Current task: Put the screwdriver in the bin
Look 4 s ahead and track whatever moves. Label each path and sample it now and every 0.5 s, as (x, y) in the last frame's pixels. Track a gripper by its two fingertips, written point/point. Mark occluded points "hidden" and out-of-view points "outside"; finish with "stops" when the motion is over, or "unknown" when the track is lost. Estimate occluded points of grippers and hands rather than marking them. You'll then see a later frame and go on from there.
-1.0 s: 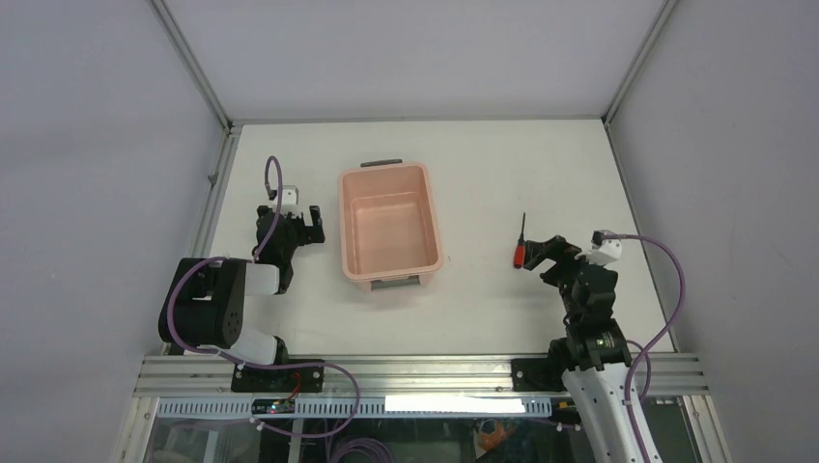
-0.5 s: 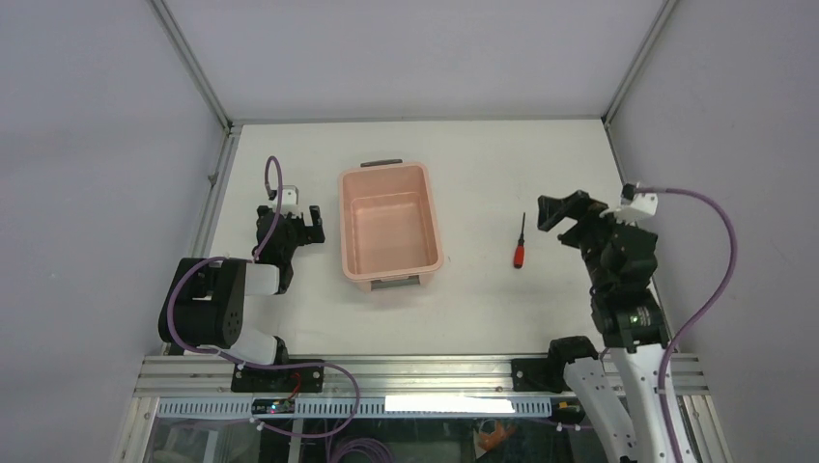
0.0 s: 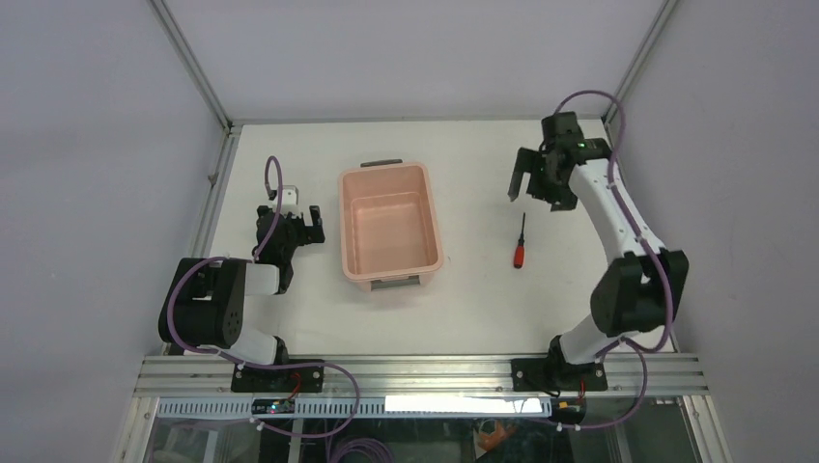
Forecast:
red-handled screwdriver: (521, 243) (521, 241) (520, 229) (487, 189) (388, 223) (398, 248) stops
robot's right gripper: (515, 197)/(552, 206) (508, 248)/(528, 252) (523, 234)/(524, 234) (480, 184)/(482, 185) (386, 228)/(389, 227) (400, 262)/(404, 261) (388, 258)/(415, 250) (381, 224)/(417, 210) (493, 218)/(528, 226)

